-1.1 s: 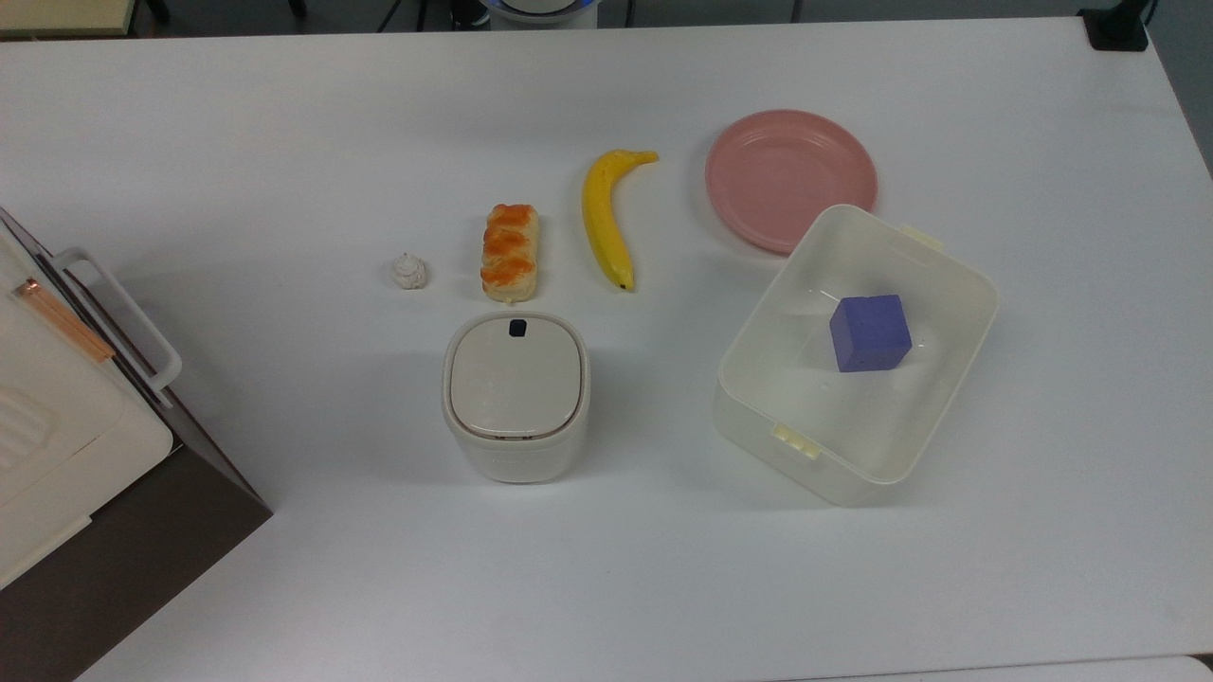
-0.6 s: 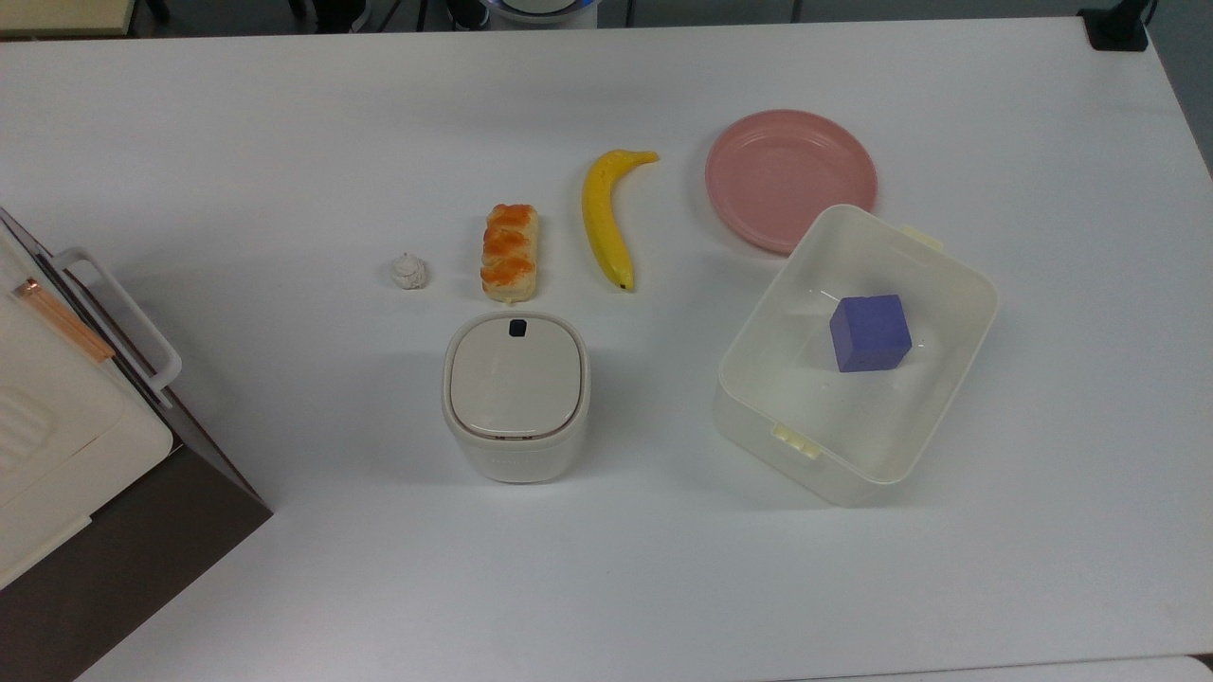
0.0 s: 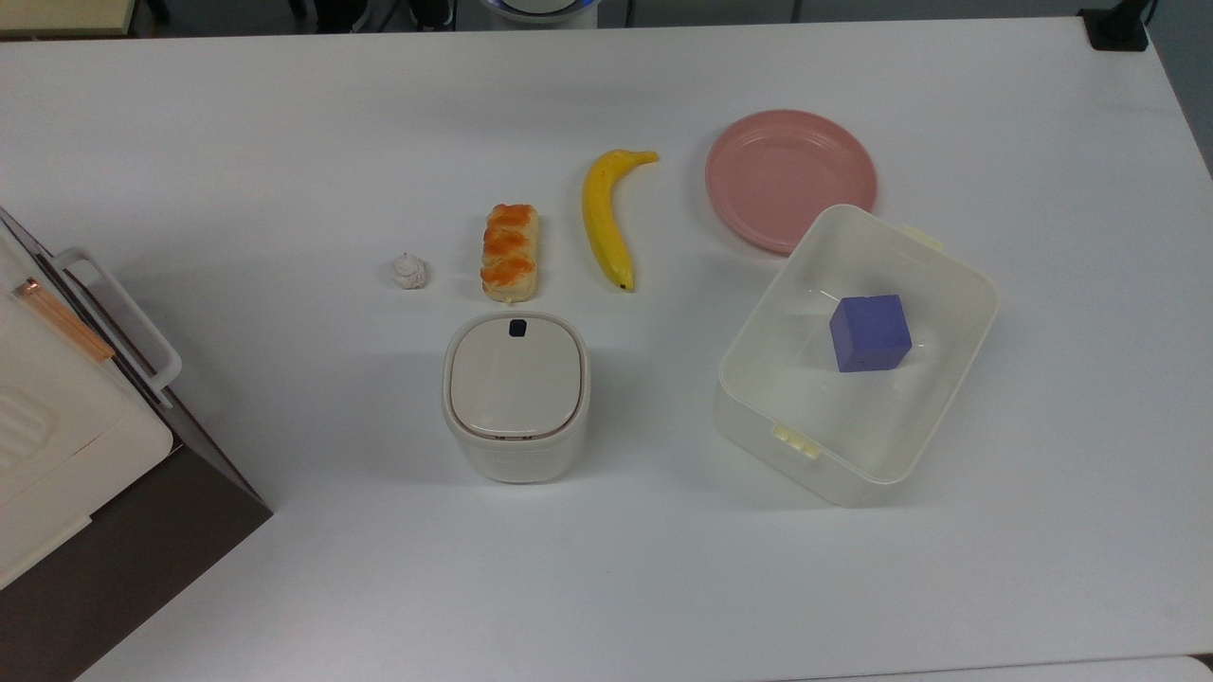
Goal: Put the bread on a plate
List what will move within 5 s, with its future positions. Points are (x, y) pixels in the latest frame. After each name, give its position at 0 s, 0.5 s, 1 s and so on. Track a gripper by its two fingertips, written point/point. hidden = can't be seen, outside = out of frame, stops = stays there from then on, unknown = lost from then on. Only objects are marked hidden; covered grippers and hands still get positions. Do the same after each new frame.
golden bread roll: (510, 252) (510, 252) (510, 252) (510, 252) (510, 252) (510, 252) (510, 252) (522, 242) (639, 178) (729, 147) (752, 146)
gripper: outside outside (384, 32)/(486, 46) (450, 126)/(542, 132) (464, 177)/(548, 183) (470, 203)/(549, 206) (468, 224)/(529, 228) (506, 222)/(516, 223) (620, 134)/(631, 134) (729, 119)/(736, 119) (718, 123)/(755, 126)

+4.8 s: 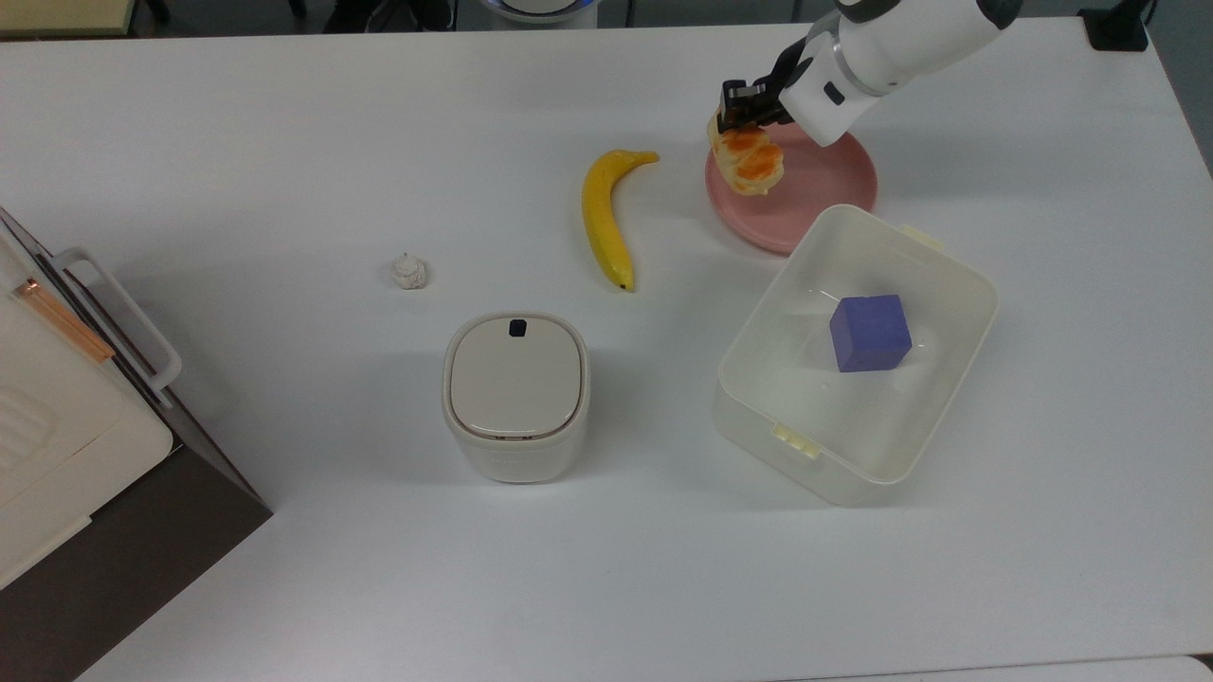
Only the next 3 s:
golden bread roll: (745, 152) (764, 138) stops
gripper: (726, 124)/(742, 125) (712, 118)/(777, 123) (701, 119)/(769, 128) (488, 20)/(586, 40) outside outside outside

